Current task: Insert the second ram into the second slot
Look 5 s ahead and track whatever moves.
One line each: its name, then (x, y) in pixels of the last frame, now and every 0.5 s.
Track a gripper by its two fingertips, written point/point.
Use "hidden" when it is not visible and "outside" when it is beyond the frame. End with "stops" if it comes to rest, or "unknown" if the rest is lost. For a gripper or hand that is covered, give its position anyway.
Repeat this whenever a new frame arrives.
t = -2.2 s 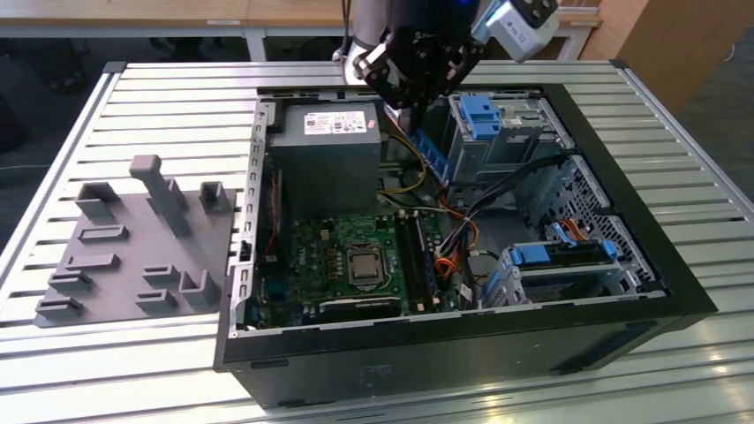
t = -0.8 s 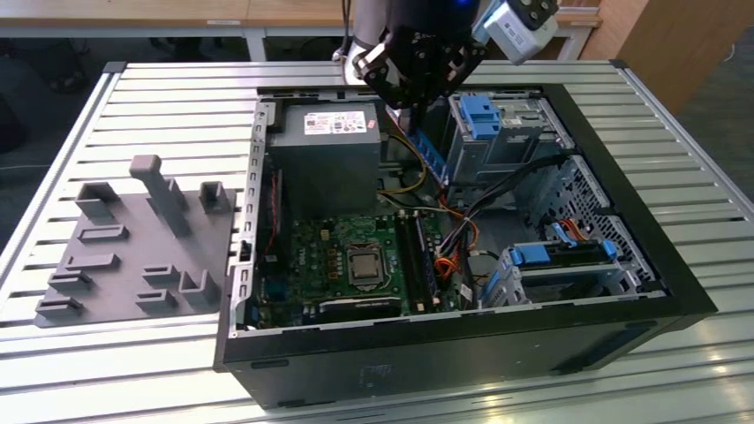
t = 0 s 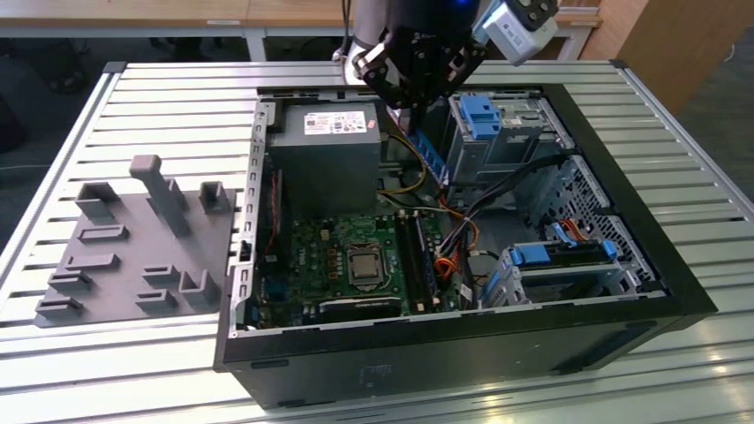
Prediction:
blue RAM stick: (417, 141) (417, 143) (417, 143) (417, 143) (417, 144) (417, 145) (417, 147) (417, 150) (416, 155) (416, 161) (416, 165)
gripper: (415, 129)/(412, 130) (415, 129)/(412, 130) (415, 129)/(412, 130) (415, 130)/(412, 130) (415, 130)/(412, 131) (416, 132)/(413, 132) (416, 133)/(413, 133) (417, 136)/(413, 137) (418, 143)/(414, 143) (418, 148)/(414, 148) (417, 152)/(414, 152)

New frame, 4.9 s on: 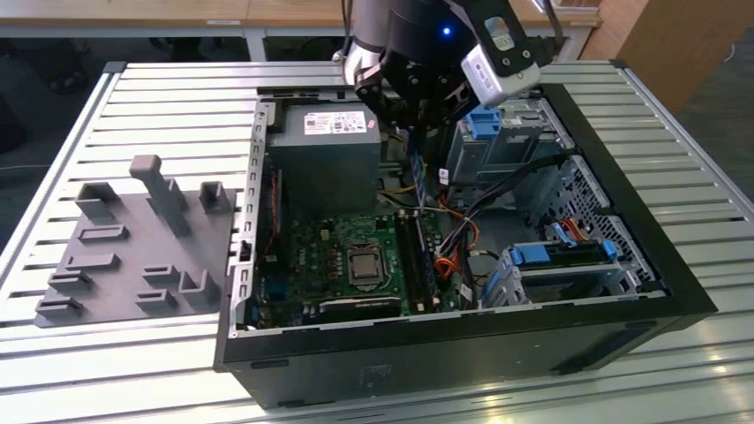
blue RAM stick: (416, 164) (416, 170) (416, 176) (416, 181) (416, 186) (415, 191) (415, 195) (415, 199) (415, 201) stops
gripper: (417, 151)/(414, 151) (417, 156)/(414, 156) (417, 162)/(414, 163) (417, 167)/(414, 167) (417, 169)/(413, 169) (416, 171)/(413, 172) (416, 177)/(413, 177) (415, 181)/(412, 181) stops

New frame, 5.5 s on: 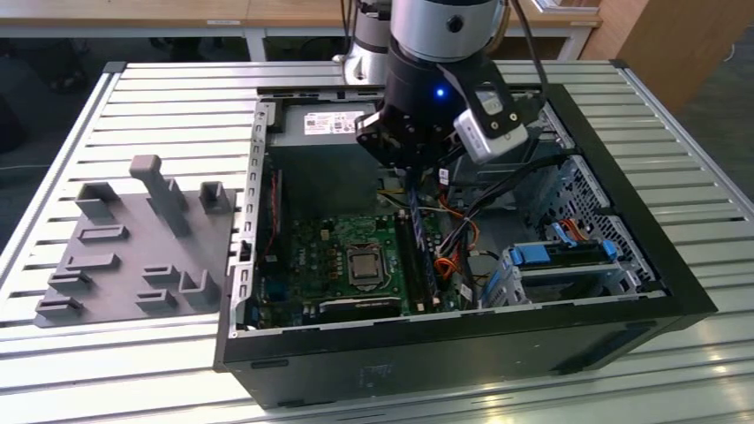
blue RAM stick: (415, 207) (415, 209) (414, 211) (413, 213) (413, 215) (413, 217) (413, 219) (413, 221) stops
gripper: (414, 186)/(411, 186) (414, 187)/(411, 187) (414, 189)/(411, 189) (413, 190)/(410, 191) (413, 192)/(410, 192) (413, 193)/(410, 194) (413, 195)/(409, 195) (412, 197)/(409, 197) stops

